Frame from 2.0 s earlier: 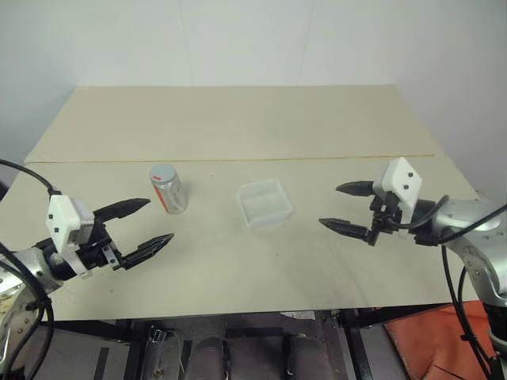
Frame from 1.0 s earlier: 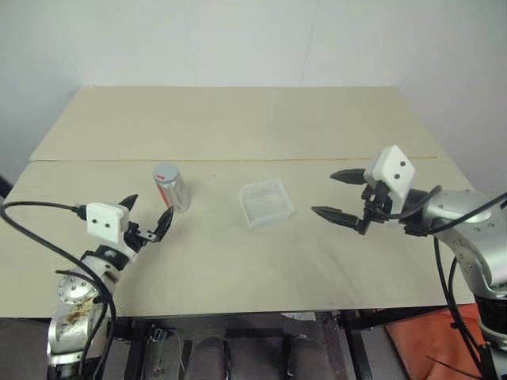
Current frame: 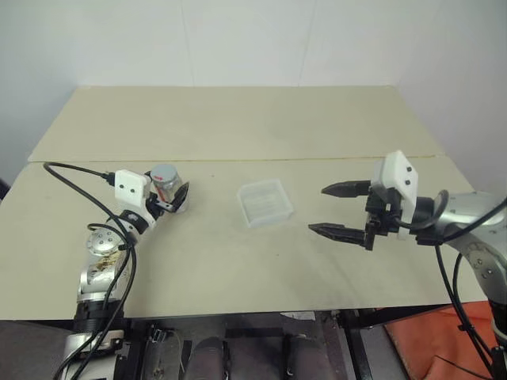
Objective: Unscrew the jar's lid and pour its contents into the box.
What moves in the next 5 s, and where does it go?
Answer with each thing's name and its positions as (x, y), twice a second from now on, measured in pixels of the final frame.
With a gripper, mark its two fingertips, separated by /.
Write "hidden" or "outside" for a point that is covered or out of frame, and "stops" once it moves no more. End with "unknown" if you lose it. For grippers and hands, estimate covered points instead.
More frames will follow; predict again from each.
silver metal jar: (170, 192) (172, 191) (174, 192) (183, 179) (219, 190) (236, 197) (236, 198) (237, 208) (234, 216) (224, 211) (218, 206)
grey lid with red arrow: (163, 173) (165, 173) (167, 173) (173, 158) (213, 167) (232, 173) (233, 175) (235, 186) (232, 195) (220, 190) (214, 184)
left gripper: (156, 170)/(189, 182) (160, 169)/(193, 180) (164, 171)/(190, 178) (180, 161)/(204, 170) (234, 171)/(241, 191) (256, 179)/(256, 202) (256, 181)/(255, 204) (260, 192)/(257, 216) (258, 201)/(254, 225) (245, 194)/(243, 218) (237, 189)/(237, 210)
right gripper: (321, 192)/(308, 226) (323, 193)/(310, 227) (325, 191)/(311, 226) (309, 177)/(295, 214) (259, 160)/(241, 196) (236, 155)/(216, 187) (226, 160)/(210, 186) (221, 173)/(215, 201) (213, 184)/(216, 213) (214, 167)/(207, 209) (222, 159)/(202, 197)

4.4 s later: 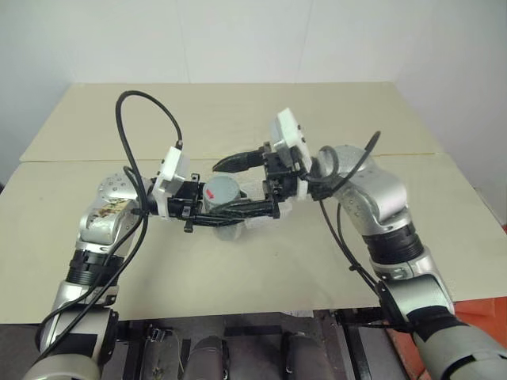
silver metal jar: (225, 212) (218, 207) (217, 205) (213, 203) (210, 203) (212, 203) (214, 202) (215, 202) (211, 201) (208, 200) (215, 197)
grey lid with red arrow: (221, 191) (214, 184) (213, 183) (210, 180) (208, 181) (210, 182) (211, 179) (212, 179) (208, 179) (206, 179) (212, 175)
left gripper: (247, 196)/(245, 219) (238, 189)/(238, 211) (236, 188)/(237, 210) (233, 185)/(233, 207) (230, 185)/(231, 207) (232, 186)/(234, 209) (234, 184)/(235, 206) (234, 183)/(235, 206) (231, 183)/(233, 205) (229, 183)/(232, 205) (235, 179)/(237, 202)
right gripper: (212, 169)/(208, 211) (223, 158)/(204, 197) (219, 163)/(196, 195) (236, 160)/(211, 189) (251, 154)/(228, 184) (232, 153)/(209, 186) (213, 157)/(190, 189) (217, 160)/(195, 192) (241, 154)/(217, 181) (263, 144)/(238, 168) (240, 148)/(215, 177)

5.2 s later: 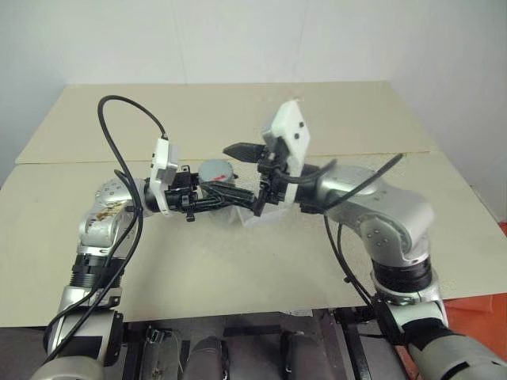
silver metal jar: (219, 196) (220, 196) (214, 198) (209, 200) (208, 200) (208, 200) (208, 200) (208, 201) (206, 202) (208, 201) (210, 200)
grey lid with red arrow: (215, 173) (216, 173) (210, 175) (205, 178) (204, 178) (204, 178) (204, 177) (204, 178) (202, 180) (204, 179) (206, 177)
left gripper: (238, 177)/(241, 199) (238, 177)/(241, 199) (232, 179)/(235, 201) (229, 181)/(233, 203) (229, 182)/(232, 203) (229, 182)/(232, 203) (229, 181)/(232, 203) (228, 183)/(232, 204) (228, 185)/(230, 208) (230, 184)/(232, 207) (232, 183)/(234, 206)
right gripper: (223, 151)/(199, 184) (217, 150)/(193, 180) (233, 153)/(211, 183) (261, 146)/(240, 172) (228, 156)/(215, 191) (210, 156)/(196, 190) (204, 158)/(188, 191) (225, 158)/(210, 191) (247, 147)/(230, 176) (229, 149)/(211, 179) (211, 151)/(191, 182)

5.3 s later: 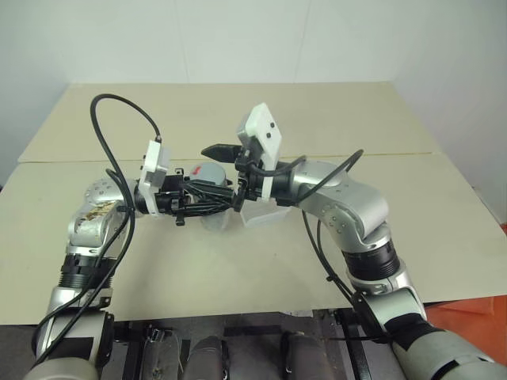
silver metal jar: (212, 199) (211, 201) (211, 202) (211, 202) (211, 202) (213, 202) (215, 202) (215, 202) (214, 205) (213, 209) (213, 210)
grey lid with red arrow: (208, 177) (207, 178) (207, 179) (207, 178) (207, 178) (210, 179) (212, 180) (212, 180) (211, 182) (213, 186) (210, 188)
left gripper: (233, 183)/(235, 205) (232, 184)/(234, 206) (231, 184)/(234, 207) (231, 184)/(233, 206) (231, 184)/(233, 206) (234, 184)/(235, 206) (235, 185)/(237, 207) (235, 185)/(237, 207) (235, 188)/(236, 210) (235, 192)/(237, 215) (235, 193)/(236, 216)
right gripper: (200, 152)/(180, 184) (207, 156)/(187, 188) (215, 161)/(196, 193) (227, 162)/(209, 194) (238, 167)/(221, 199) (228, 162)/(210, 195) (215, 161)/(197, 193) (212, 166)/(197, 194) (210, 169)/(197, 196) (211, 172)/(201, 200) (205, 174)/(198, 203)

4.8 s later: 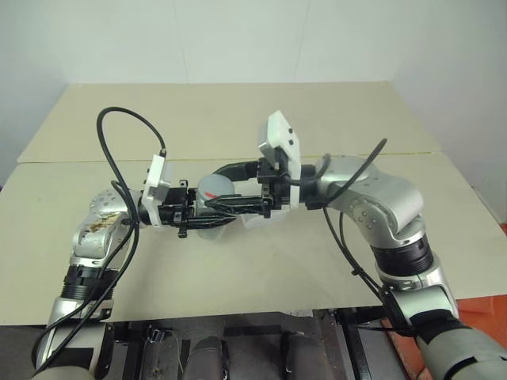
silver metal jar: (212, 211) (213, 209) (214, 211) (218, 215) (217, 213) (215, 212) (215, 212) (215, 212) (215, 218) (212, 218) (207, 186)
grey lid with red arrow: (215, 188) (206, 187) (206, 189) (211, 193) (211, 191) (210, 190) (210, 190) (210, 190) (213, 180) (234, 158) (293, 176)
left gripper: (236, 196)/(237, 218) (234, 192)/(235, 215) (235, 194)/(236, 216) (238, 199)/(240, 221) (237, 197)/(238, 220) (236, 196)/(237, 218) (236, 196)/(237, 218) (236, 196)/(237, 218) (235, 203)/(235, 226) (233, 205)/(232, 227) (225, 171)/(230, 192)
right gripper: (212, 174)/(204, 203) (201, 174)/(193, 202) (200, 173)/(190, 205) (202, 174)/(189, 212) (205, 175)/(193, 212) (210, 170)/(196, 209) (210, 169)/(196, 207) (209, 172)/(197, 206) (210, 164)/(201, 194) (231, 142)/(221, 170) (293, 165)/(280, 180)

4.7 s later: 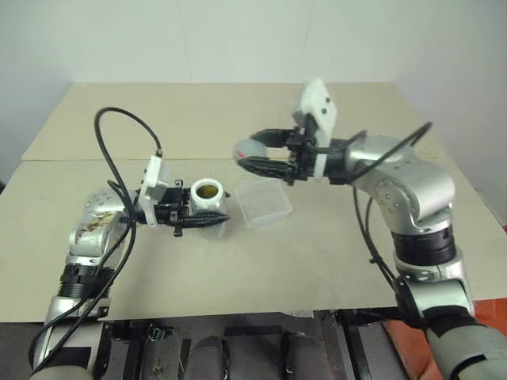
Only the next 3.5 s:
silver metal jar: (210, 209) (204, 171) (208, 154) (257, 118) (242, 136) (228, 154) (213, 169) (200, 180)
grey lid with red arrow: (250, 153) (322, 191) (320, 203) (323, 203) stops
left gripper: (231, 195)/(231, 217) (221, 155)/(229, 176) (208, 136)/(231, 156) (273, 119)/(282, 122) (253, 130)/(261, 141) (232, 141)/(240, 160) (210, 154)/(226, 169) (185, 165)/(219, 173)
right gripper: (249, 138)/(237, 161) (323, 183)/(308, 192) (333, 189)/(313, 208) (325, 161)/(312, 187) (321, 161)/(308, 187) (318, 161)/(304, 187) (317, 164)/(301, 190) (316, 169)/(300, 195)

